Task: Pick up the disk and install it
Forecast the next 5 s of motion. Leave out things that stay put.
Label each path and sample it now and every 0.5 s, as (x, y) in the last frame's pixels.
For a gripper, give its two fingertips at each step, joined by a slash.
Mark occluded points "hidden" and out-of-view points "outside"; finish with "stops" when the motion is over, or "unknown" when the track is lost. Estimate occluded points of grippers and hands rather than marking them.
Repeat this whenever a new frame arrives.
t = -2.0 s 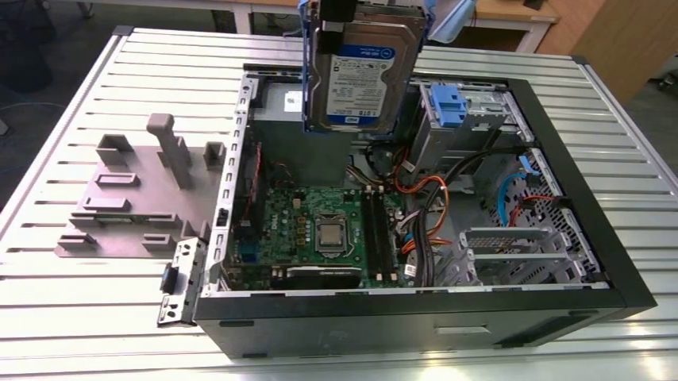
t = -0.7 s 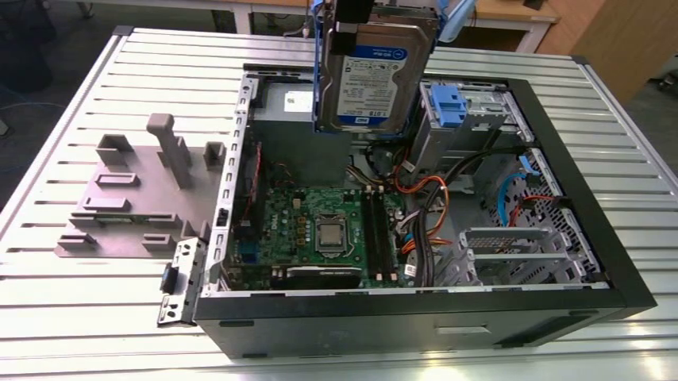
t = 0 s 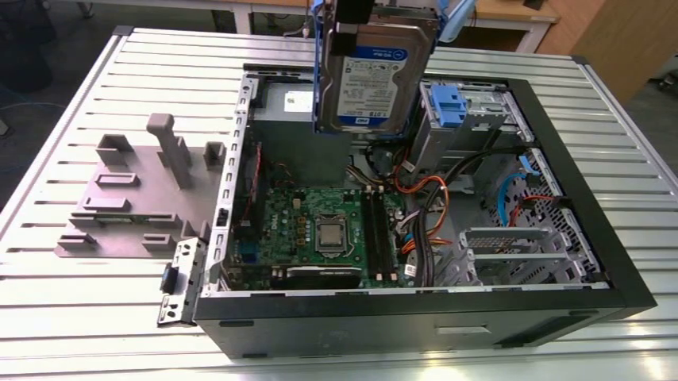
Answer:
hard disk in blue caddy: (373, 70) (374, 74) (375, 80) (378, 86) (381, 92) (384, 98) (389, 102) (399, 103) (405, 104) stops
gripper: (341, 36)/(342, 52) (341, 39)/(342, 55) (342, 48)/(343, 65) (342, 56)/(344, 74) (343, 63)/(344, 82) (344, 66)/(346, 85) (352, 68)/(354, 87) (362, 69)/(364, 88) (369, 70)/(372, 89) (373, 70)/(376, 89) (375, 67)/(378, 86)

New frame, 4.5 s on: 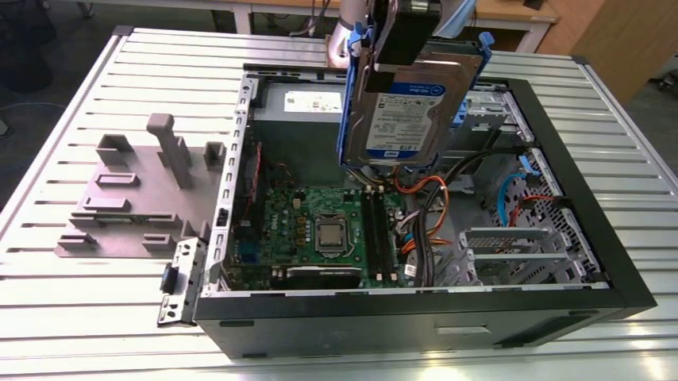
hard disk in blue caddy: (409, 104) (410, 104) (411, 104) (413, 104) (414, 105) (416, 109) (418, 115) (421, 122) (424, 129) (430, 135) (439, 138)
gripper: (373, 70)/(376, 89) (375, 67)/(378, 86) (375, 67)/(378, 86) (375, 69)/(378, 88) (377, 70)/(380, 90) (379, 73)/(382, 92) (381, 79)/(385, 99) (383, 87)/(387, 108) (385, 94)/(389, 116) (390, 100)/(394, 121) (399, 103)/(404, 125)

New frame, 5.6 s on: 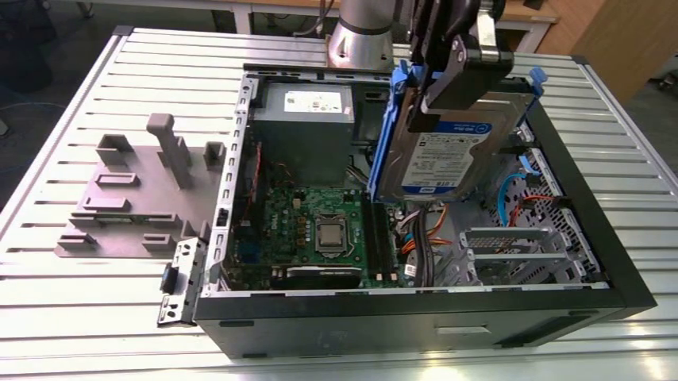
hard disk in blue caddy: (451, 140) (455, 143) (460, 149) (465, 158) (471, 159) (472, 159) (474, 160) (481, 160) (490, 161) (497, 163) (503, 164)
gripper: (412, 105)/(417, 126) (416, 107)/(422, 129) (419, 115)/(425, 138) (424, 122)/(430, 145) (433, 125)/(440, 149) (433, 125)/(440, 149) (434, 125)/(441, 149) (444, 127)/(452, 151) (450, 128)/(458, 152) (456, 129)/(464, 152) (465, 130)/(473, 154)

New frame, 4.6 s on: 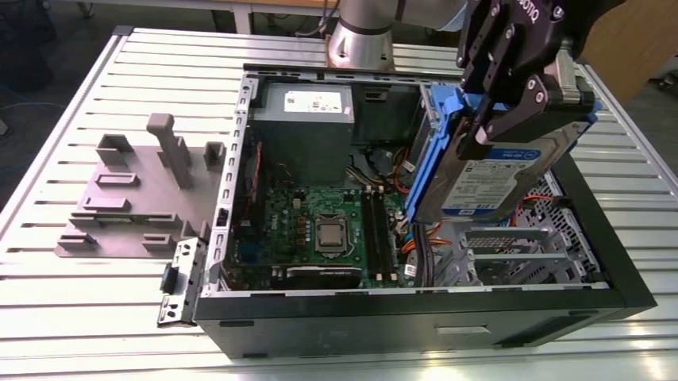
hard disk in blue caddy: (499, 163) (503, 164) (508, 168) (514, 174) (523, 175) (532, 177) (541, 179) (549, 181) (558, 182) (566, 183) (568, 187)
gripper: (458, 129)/(466, 153) (465, 131)/(474, 154) (469, 134)/(478, 158) (473, 140)/(483, 164) (482, 143)/(491, 167) (492, 145)/(502, 169) (502, 147)/(513, 171) (512, 148)/(524, 172) (524, 149)/(536, 173) (530, 151)/(543, 175) (533, 155)/(545, 178)

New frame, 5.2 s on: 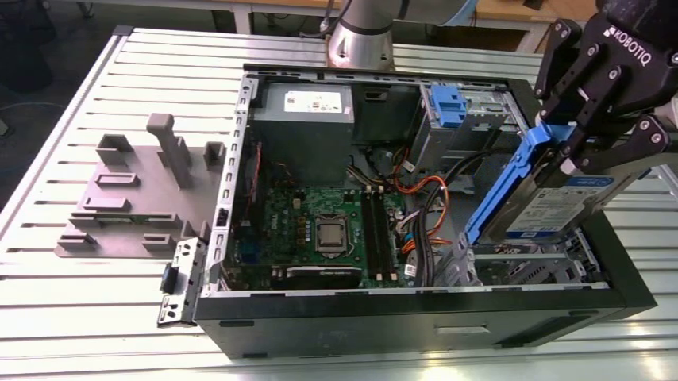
gripper: (533, 156)/(546, 180) (535, 158)/(548, 182) (536, 160)/(549, 184) (536, 163)/(549, 187) (535, 165)/(548, 189) stops

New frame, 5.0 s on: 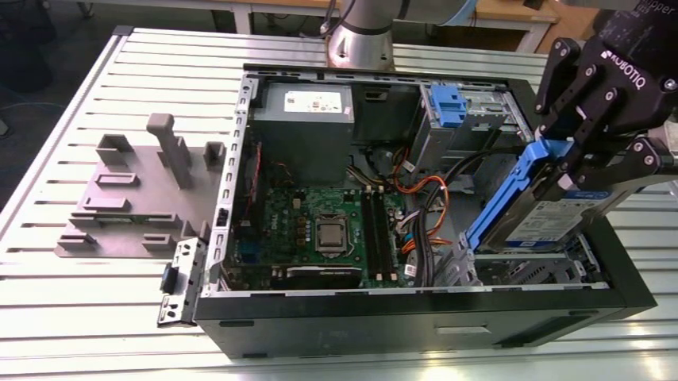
hard disk in blue caddy: (567, 201) (565, 203) (564, 205) (563, 207) (562, 209) (560, 211) (558, 213) (556, 216) (554, 218) stops
gripper: (534, 170)/(546, 194) (533, 172)/(545, 196) (533, 175)/(545, 199) (533, 177)/(544, 201) (532, 179)/(544, 204) (531, 182)/(542, 207) (529, 185)/(540, 210) (527, 189)/(538, 213) (525, 192)/(536, 216) stops

